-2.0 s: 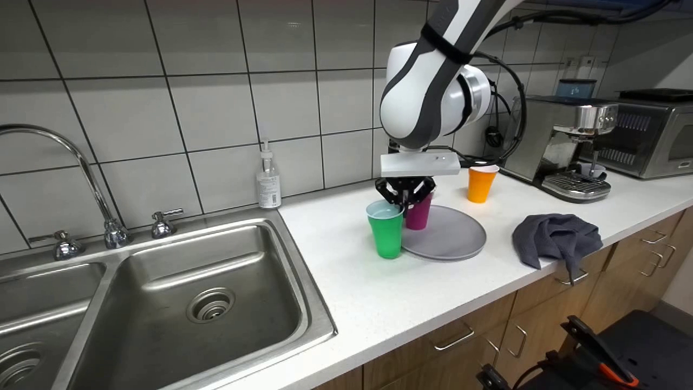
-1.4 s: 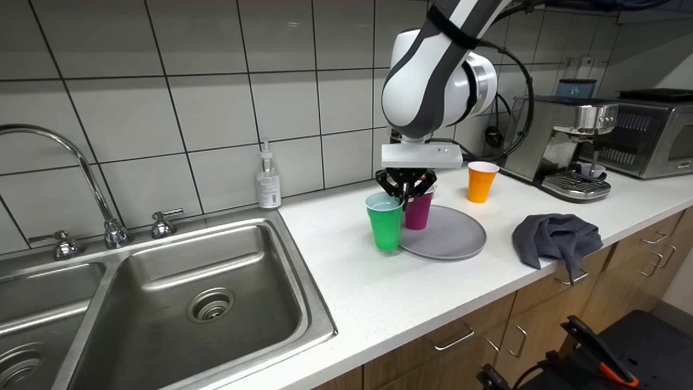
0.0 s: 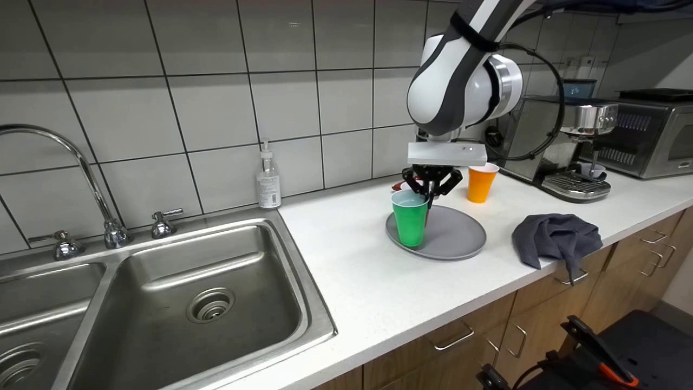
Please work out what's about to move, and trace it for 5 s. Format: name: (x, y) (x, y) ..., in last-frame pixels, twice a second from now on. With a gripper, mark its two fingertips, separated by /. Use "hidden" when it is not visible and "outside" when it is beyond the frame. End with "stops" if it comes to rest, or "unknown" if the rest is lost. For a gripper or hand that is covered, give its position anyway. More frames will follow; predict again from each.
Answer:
green plastic cup: (410, 218) (417, 221) (421, 222) stops
gripper: (428, 207)/(426, 207) (435, 210)/(434, 210) (439, 210)/(435, 210) (450, 208)/(425, 207) (460, 195)/(423, 194) (476, 185)/(439, 182) (490, 175)/(453, 174) (496, 171)/(460, 172) (496, 174)/(460, 177) (493, 172)/(460, 175) (487, 169)/(456, 173)

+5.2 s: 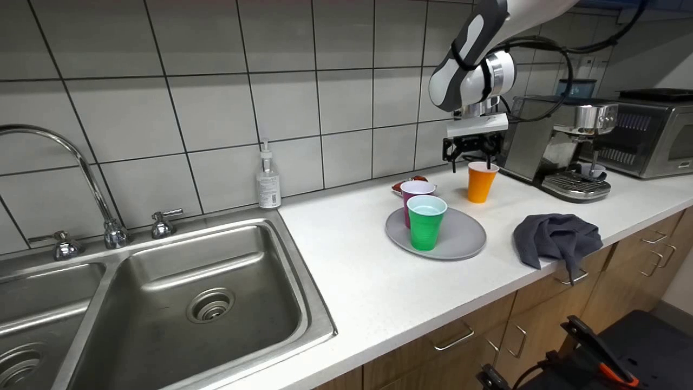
gripper: (487, 168)/(456, 172) (488, 167)/(457, 171) (488, 167)/(458, 170) (487, 167)/(458, 170) (484, 173)/(455, 175) (483, 174)/(455, 175) (476, 176)/(462, 176) (471, 176)/(471, 176) (472, 172)/(471, 172) stops

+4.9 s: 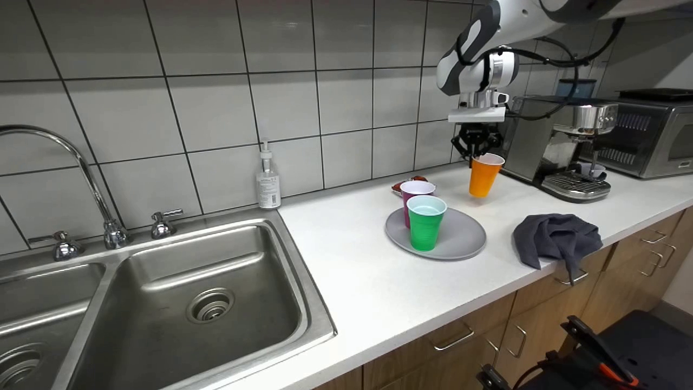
orange plastic cup: (484, 174) (483, 181) (479, 187) (475, 194) (471, 202) (472, 204) (473, 205) (473, 207) (474, 210) (472, 212) (469, 212)
gripper: (473, 168)/(472, 168) (472, 173)/(471, 173) (469, 177)/(468, 177) (464, 185)/(463, 185) (460, 192)/(459, 192) (460, 195)/(459, 195) (461, 197)/(460, 197) (461, 198)/(460, 198) (461, 201)/(460, 201) (465, 201)/(457, 201) (475, 199)/(447, 197)

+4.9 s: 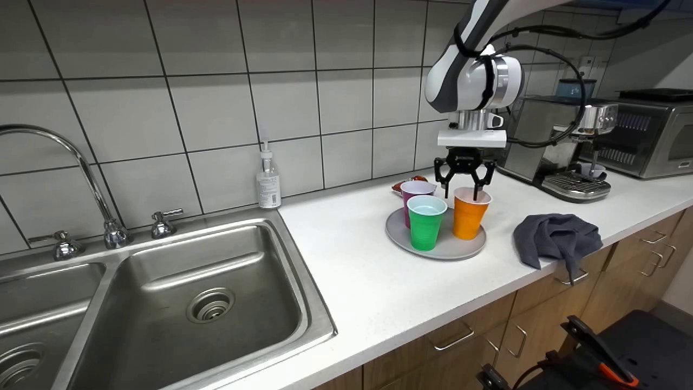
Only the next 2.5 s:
gripper: (474, 199)/(448, 198) (478, 194)/(443, 192) (477, 186)/(442, 183) (476, 176)/(440, 173) (476, 171)/(439, 169) (485, 171)/(446, 172)

